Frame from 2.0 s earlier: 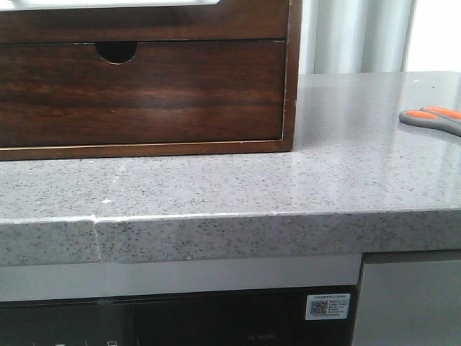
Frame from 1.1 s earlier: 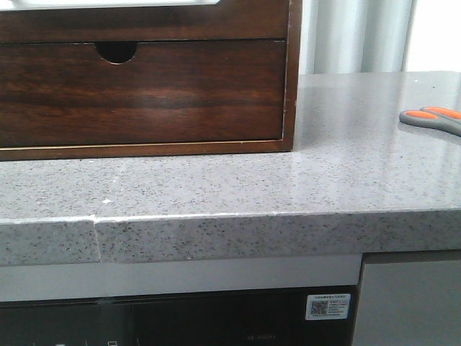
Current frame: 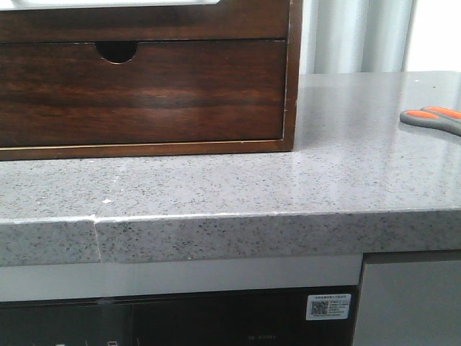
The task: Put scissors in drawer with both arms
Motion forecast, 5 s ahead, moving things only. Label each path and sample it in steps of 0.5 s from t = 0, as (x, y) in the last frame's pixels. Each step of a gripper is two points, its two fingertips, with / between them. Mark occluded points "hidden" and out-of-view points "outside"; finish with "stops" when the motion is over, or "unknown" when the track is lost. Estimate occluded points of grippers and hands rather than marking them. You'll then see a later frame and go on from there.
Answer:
left gripper: outside outside outside outside outside outside (47, 7)/(40, 0) (68, 20)/(58, 0) (65, 4)/(62, 0) (46, 3)/(44, 0) (26, 1)/(23, 0)

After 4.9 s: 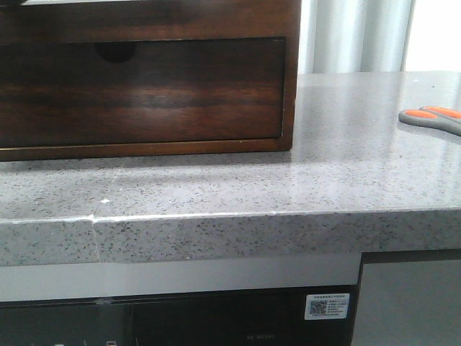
right gripper: outside outside outside outside outside outside (460, 102)/(460, 95) (452, 128)/(460, 119) (450, 140)/(460, 130) (457, 135)/(460, 129) outside

